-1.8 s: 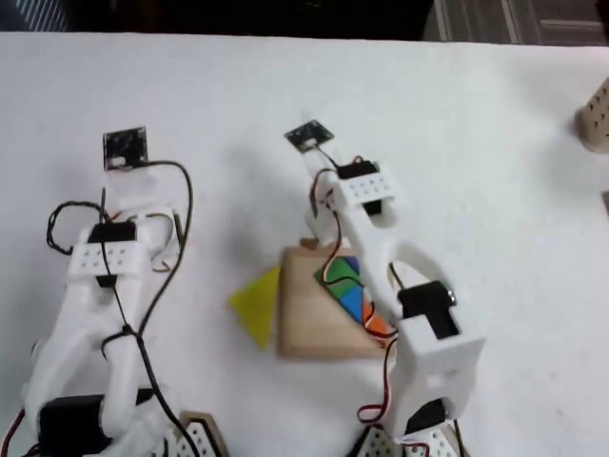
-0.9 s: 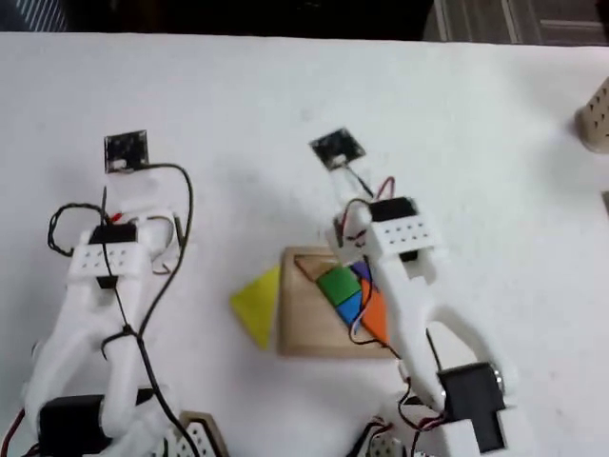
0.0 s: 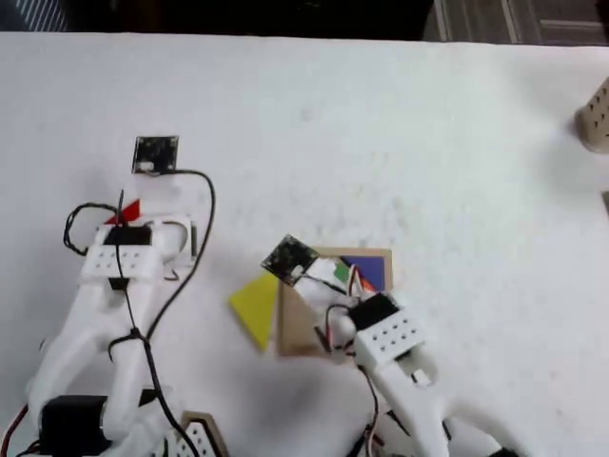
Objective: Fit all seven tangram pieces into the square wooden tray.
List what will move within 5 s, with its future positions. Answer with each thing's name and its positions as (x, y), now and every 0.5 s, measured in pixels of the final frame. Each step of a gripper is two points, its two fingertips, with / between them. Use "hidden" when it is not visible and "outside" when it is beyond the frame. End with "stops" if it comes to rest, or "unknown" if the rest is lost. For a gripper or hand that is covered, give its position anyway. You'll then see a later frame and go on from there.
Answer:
large yellow triangle: (258, 304) (258, 304) (258, 304) (258, 304) (258, 304) (258, 304) (258, 304) (258, 304) (257, 304) (255, 303) (247, 296)
left gripper: (191, 252)/(167, 251) (191, 252)/(167, 251) (191, 252)/(167, 251) (205, 259)/(179, 256) (219, 265)/(192, 261) (242, 283)/(214, 275) (268, 307)/(235, 292) (278, 312)/(237, 294) (280, 312)/(239, 296) (273, 313)/(239, 295) (263, 306)/(233, 289)
right gripper: (327, 332)/(338, 319) (344, 326)/(357, 315) (345, 323)/(359, 312) (343, 318)/(357, 308) (340, 313)/(354, 303) (339, 312)/(353, 302) (340, 315)/(354, 305) (340, 315)/(354, 305) (341, 315)/(355, 304) (344, 314)/(359, 304) (345, 313)/(361, 304)

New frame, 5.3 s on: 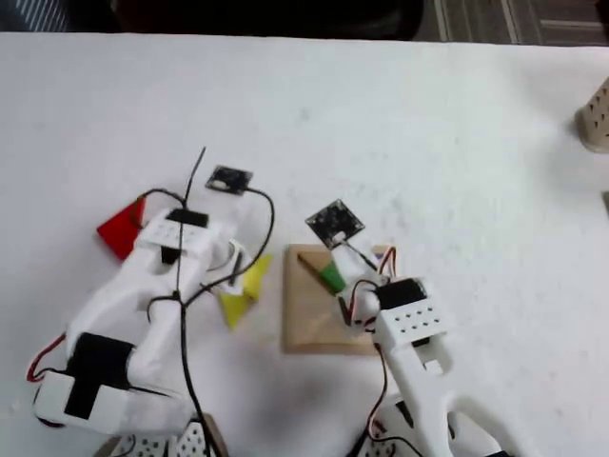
left gripper: (255, 295)/(224, 279) (267, 288)/(225, 270) (255, 289)/(223, 271) (251, 292)/(220, 273) (252, 298)/(217, 276) (253, 303)/(214, 278) (243, 300)/(213, 279) (247, 300)/(216, 278) (245, 295)/(216, 273) (239, 288)/(216, 268) (242, 290)/(216, 268)

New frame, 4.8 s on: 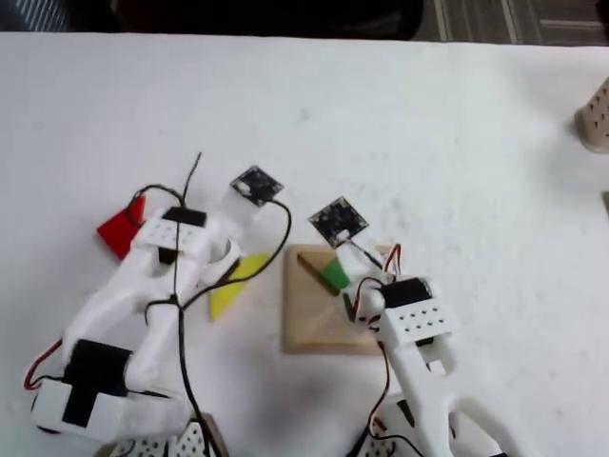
large yellow triangle: (229, 280) (230, 280) (230, 280) (228, 279) (229, 279) (231, 280) (234, 282) (235, 282) (229, 274) (230, 259) (241, 251)
left gripper: (239, 288)/(216, 268) (246, 293)/(215, 268) (233, 291)/(212, 267) (238, 290)/(217, 267) (242, 292)/(219, 267) (250, 298)/(225, 268) (246, 301)/(229, 269) (243, 301)/(231, 268) (239, 290)/(224, 260) (244, 269)/(221, 247) (257, 258)/(229, 241)

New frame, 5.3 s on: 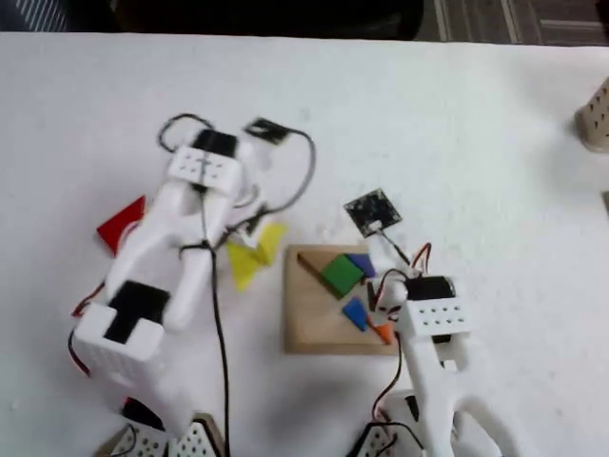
large yellow triangle: (251, 253) (287, 314) (288, 324) (288, 326) (282, 332) (277, 337) (277, 337) (278, 337) (293, 356) (302, 368) (302, 368)
left gripper: (267, 261)/(239, 244) (304, 330)/(280, 304) (293, 345)/(287, 310) (292, 348)/(288, 311) (294, 351)/(289, 313) (269, 314)/(257, 279) (239, 304)/(223, 276) (259, 335)/(238, 313) (286, 358)/(263, 337) (252, 340)/(228, 324) (185, 299)/(159, 295)
right gripper: (365, 299)/(384, 292) (381, 294)/(402, 289) (384, 297)/(405, 292) (384, 297)/(405, 292) (387, 295)/(409, 290) (385, 293)/(409, 288) (389, 292)/(412, 288) (394, 291)/(418, 288) (395, 291)/(419, 288) (379, 302)/(402, 295) (352, 321)/(373, 308)

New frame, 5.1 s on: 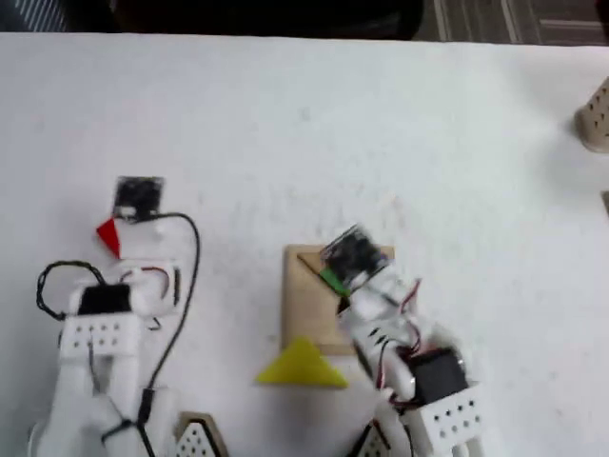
large yellow triangle: (302, 368) (302, 368) (302, 368) (314, 350) (326, 337) (334, 319) (336, 315) (337, 314) stops
small brown triangle: (319, 261) (319, 261) (319, 261) (324, 255) (331, 246) stops
square wooden tray: (342, 300) (342, 300) (342, 300) (343, 296) (345, 290) stops
green square: (342, 275) (342, 275) (342, 275) (346, 271) (352, 265) stops
small blue triangle: (357, 309) (357, 309) (357, 309) (358, 305) (361, 298) (362, 292) stops
purple triangle: (374, 267) (374, 267) (374, 267) (379, 266) (384, 263) stops
left gripper: (171, 291)/(145, 289) (152, 259)/(127, 263) (143, 248)/(118, 253) stops
right gripper: (346, 325)/(367, 310) (293, 396)/(299, 370) (287, 395)/(291, 370) (291, 372)/(301, 349) (305, 358)/(317, 336) (320, 345)/(334, 324) (322, 352)/(334, 331) (328, 349)/(341, 328) (335, 337)/(350, 317) (342, 325)/(362, 309) (345, 311)/(370, 297)

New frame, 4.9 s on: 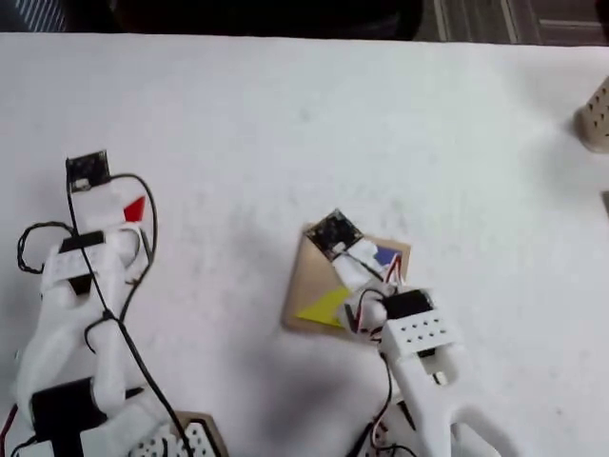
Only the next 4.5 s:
left gripper: (143, 248)/(118, 253) (143, 248)/(118, 253) (133, 235)/(103, 239) (123, 222)/(89, 226) (126, 217)/(90, 221) (148, 217)/(97, 219) (149, 223)/(102, 220) (144, 223)/(105, 217) (141, 221)/(107, 212) (146, 222)/(118, 212)
right gripper: (344, 313)/(367, 299) (350, 301)/(379, 289) (341, 300)/(371, 288) (331, 299)/(362, 286) stops

